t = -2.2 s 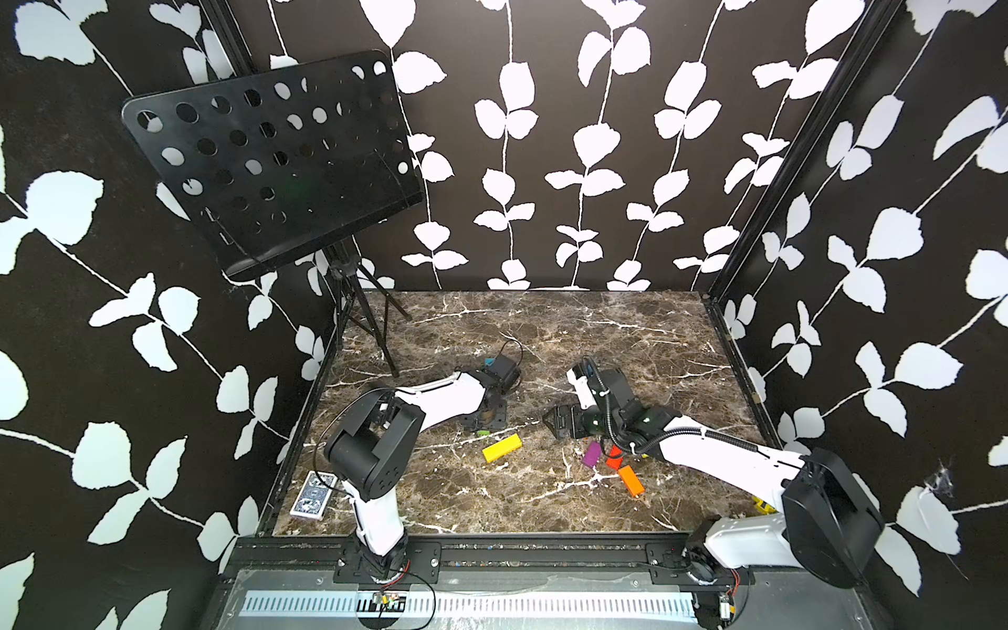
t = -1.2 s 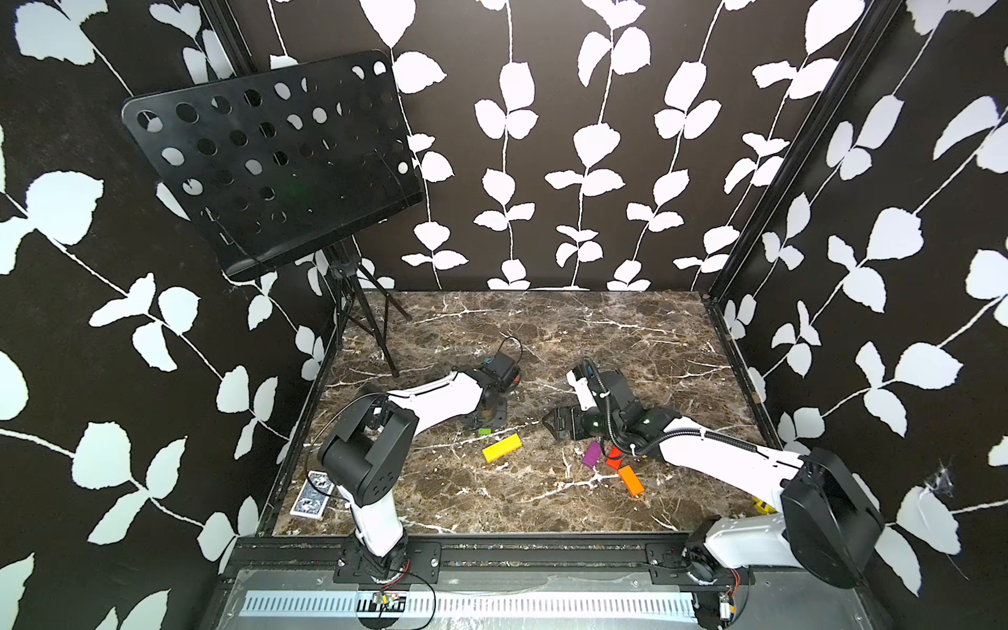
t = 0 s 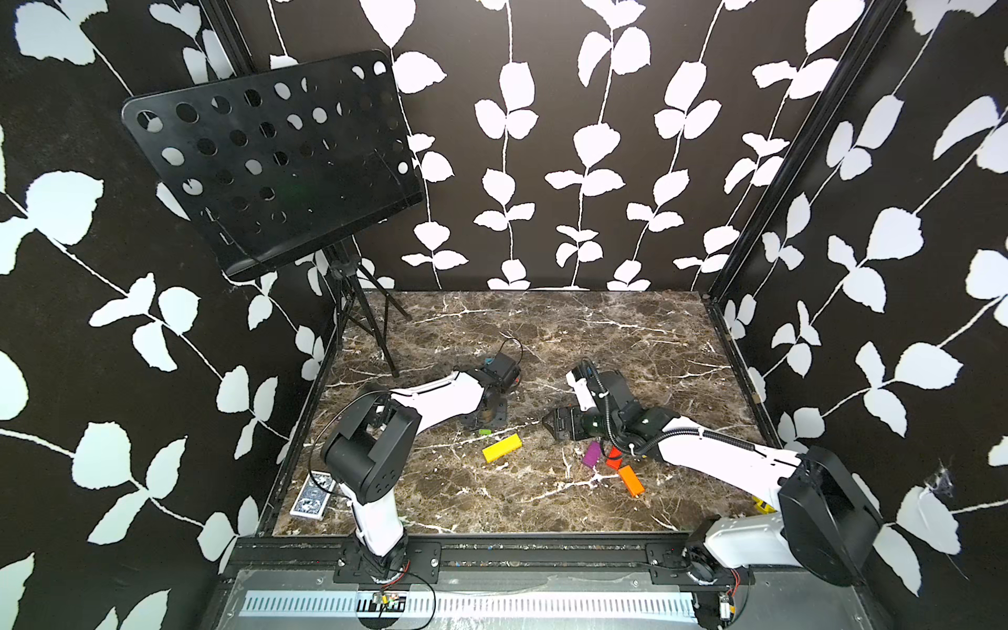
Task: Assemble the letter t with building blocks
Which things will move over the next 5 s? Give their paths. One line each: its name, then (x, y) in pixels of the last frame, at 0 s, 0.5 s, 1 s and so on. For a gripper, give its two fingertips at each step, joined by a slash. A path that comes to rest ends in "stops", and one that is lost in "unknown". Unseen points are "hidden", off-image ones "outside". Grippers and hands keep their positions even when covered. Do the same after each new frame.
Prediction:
robot's left gripper: (480, 422)/(490, 422) (480, 420)/(490, 421) (477, 421)/(491, 422) (475, 411)/(511, 414) (466, 418)/(504, 425) (439, 470)/(480, 468) (432, 482)/(473, 477) (431, 482)/(472, 476) (432, 481)/(473, 476) (435, 477)/(476, 472) (437, 473)/(478, 469)
robot's right gripper: (544, 422)/(573, 418) (544, 422)/(573, 418) (543, 422)/(573, 418) (542, 422)/(571, 418) (523, 431)/(551, 415) (508, 453)/(528, 423) (498, 456)/(511, 425) (496, 462)/(505, 432) (497, 463)/(505, 435) (499, 464)/(503, 445) (511, 468)/(514, 453)

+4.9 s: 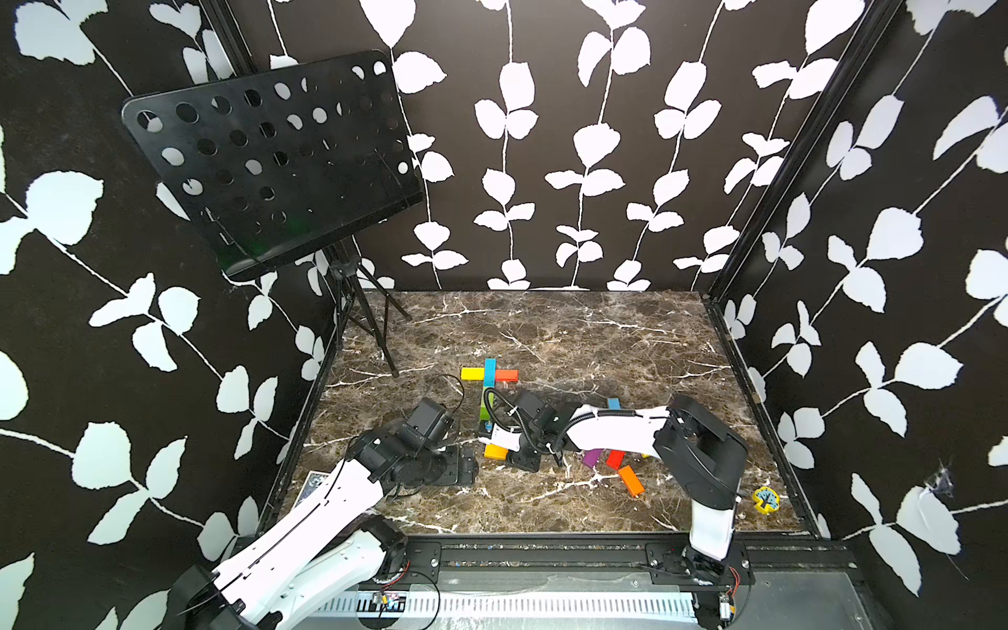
long yellow block: (504, 454) (506, 452) (509, 447) (507, 447) (510, 443) (512, 438) (512, 433) stops
robot's left gripper: (437, 474)/(477, 470) (451, 464)/(489, 460) (450, 455)/(488, 450) (448, 454)/(485, 449) (445, 450)/(481, 442) (440, 446)/(476, 435) stops
robot's right gripper: (507, 467)/(510, 452) (518, 459)/(521, 447) (511, 461)/(517, 439) (506, 458)/(508, 446) (513, 453)/(515, 443) (512, 442)/(514, 433) (511, 440)/(513, 430) stops

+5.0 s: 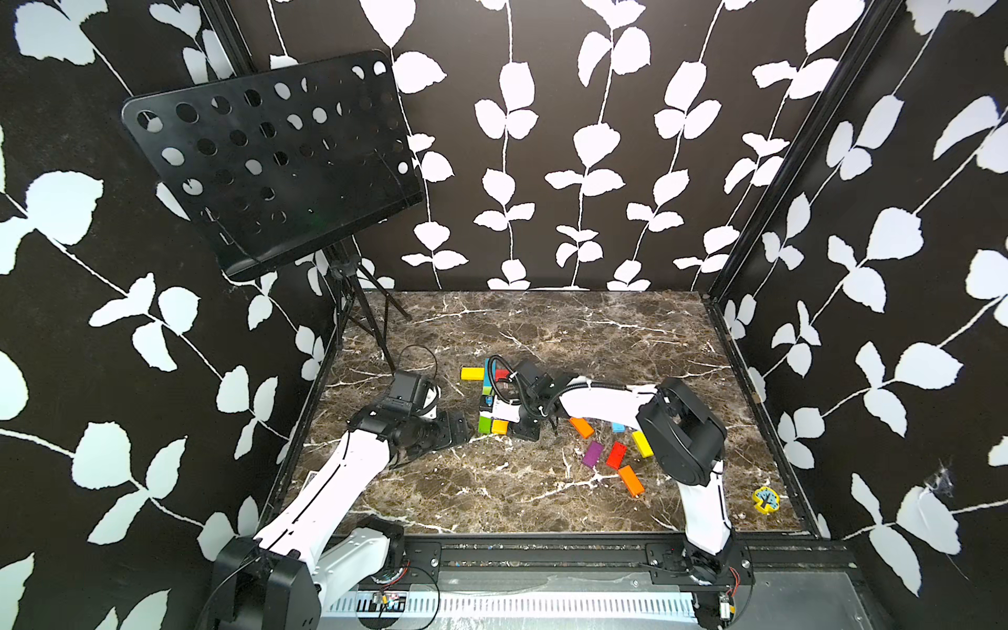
robot's left gripper: (438, 444)/(473, 432) (438, 445)/(473, 432) (438, 444)/(473, 432) (444, 437)/(478, 427) (453, 424)/(485, 417) (465, 428)/(496, 422) (467, 430)/(498, 424) (468, 429)/(498, 424) (468, 429)/(499, 424) (467, 416)/(500, 416) (481, 409)/(515, 416)
robot's right gripper: (508, 437)/(510, 426) (506, 440)/(510, 421) (511, 439)/(518, 409) (539, 421)/(555, 411) (539, 428)/(554, 422) (534, 430)/(550, 425) (532, 431)/(550, 425) (531, 431)/(550, 424) (533, 427)/(553, 420) (537, 409)/(563, 397) (573, 414)/(608, 405)

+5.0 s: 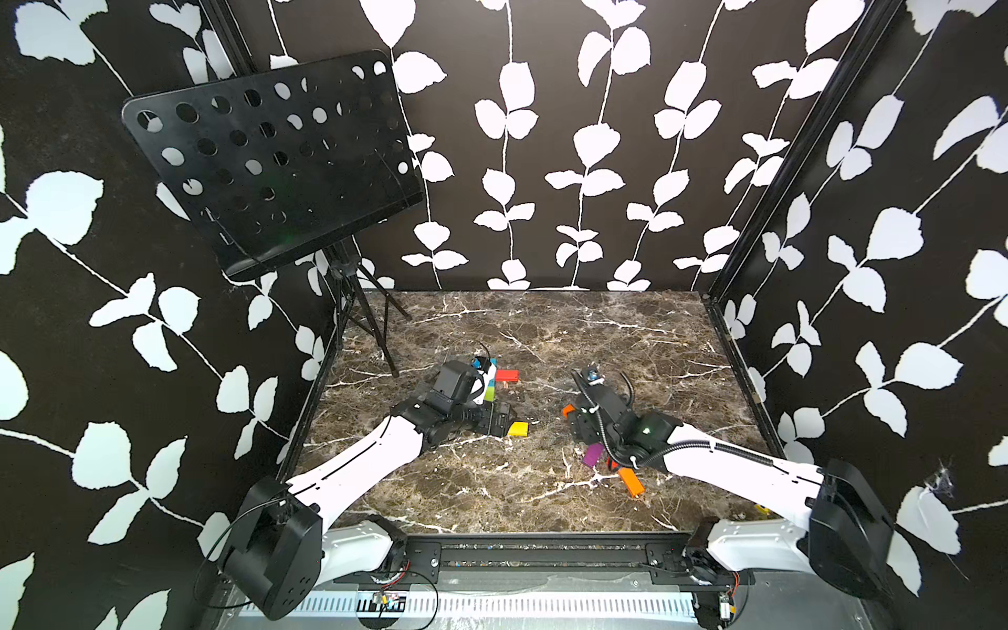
long orange block: (578, 422) (578, 422) (578, 422) (579, 421) (577, 407) (576, 387) stops
robot's right gripper: (573, 414)/(608, 405) (576, 426)/(609, 418) (567, 424)/(591, 416) (570, 418)/(581, 415) (571, 406)/(580, 405) (571, 378)/(579, 378) (573, 376)/(581, 376) (572, 375)/(580, 376) (568, 374)/(585, 374) (561, 374)/(588, 374) (576, 373)/(606, 373)

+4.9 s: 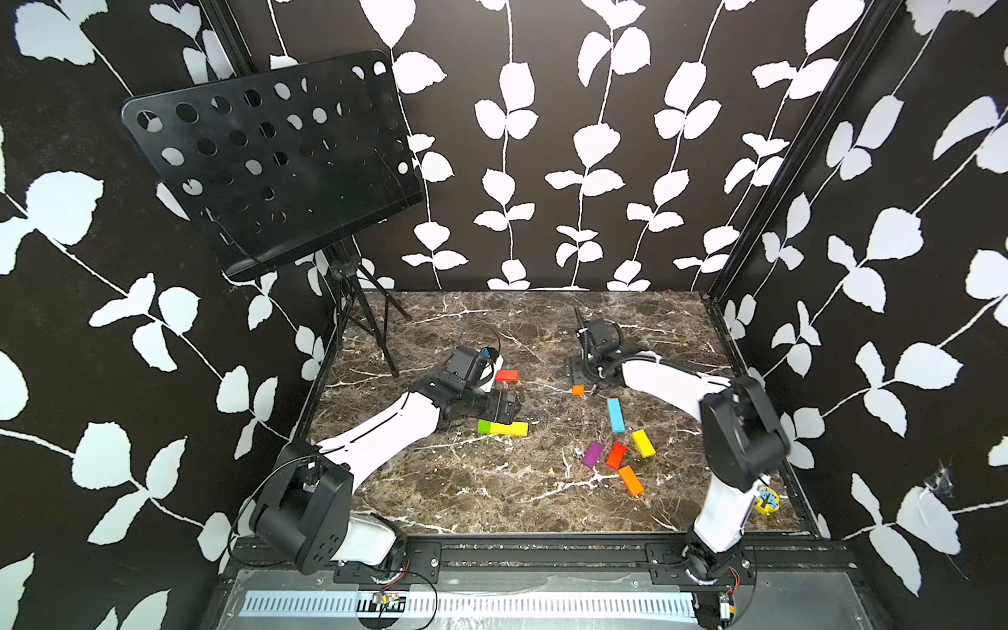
robot's left gripper: (485, 401)/(519, 408) (494, 410)/(526, 418) (495, 414)/(528, 422) (495, 414)/(528, 421) (495, 417)/(528, 424) (496, 420)/(528, 428) (497, 422)/(529, 429) (498, 423)/(529, 430) (498, 422)/(530, 430) (505, 405)/(535, 413) (504, 381)/(531, 386)
robot's right gripper: (568, 372)/(597, 371) (596, 408)/(625, 408) (598, 414)/(620, 414) (598, 415)/(619, 415) (605, 417)/(632, 419) (619, 428)/(648, 430) (628, 441)/(655, 446) (639, 442)/(656, 446) (640, 443)/(651, 445) (635, 384)/(645, 385) (618, 351)/(626, 347)

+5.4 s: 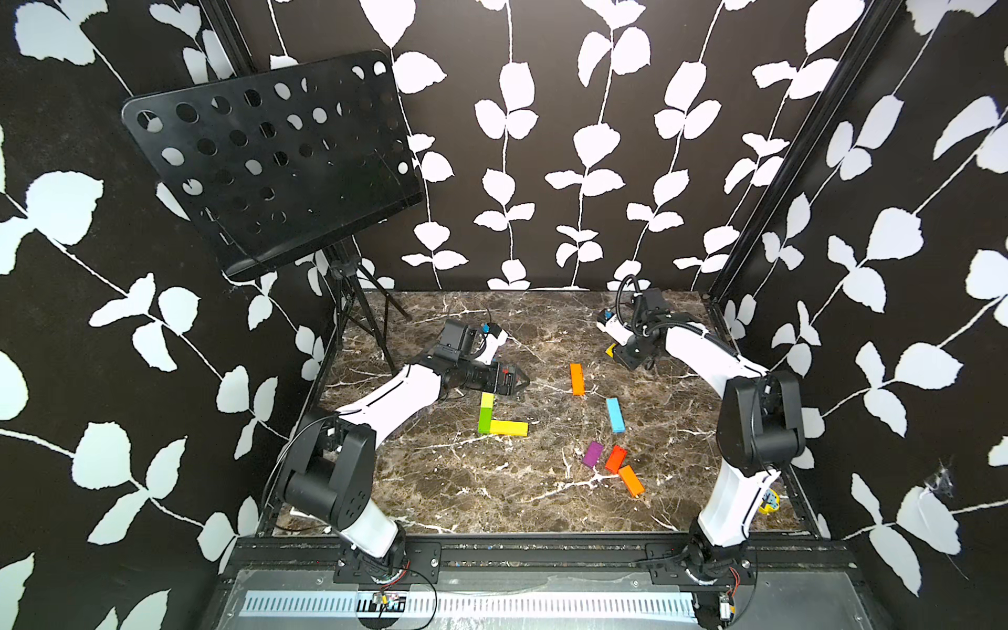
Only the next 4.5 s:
short yellow block: (617, 354) (609, 367) (601, 376) stops
robot's left gripper: (500, 379)/(528, 382) (498, 381)/(525, 382) (497, 383)/(524, 384) (495, 386)/(523, 387) (495, 388)/(522, 389) (494, 392)/(521, 393) (496, 389)/(522, 392) (493, 360)/(521, 361) (473, 343)/(507, 347) (472, 344)/(505, 350)
robot's right gripper: (614, 359)/(620, 353) (605, 372)/(611, 366) (597, 379)/(602, 373) (596, 382)/(602, 376) (590, 387)/(607, 371) (593, 370)/(619, 363) (597, 361)/(624, 349) (595, 338)/(621, 330) (598, 357)/(628, 368) (589, 372)/(615, 387)

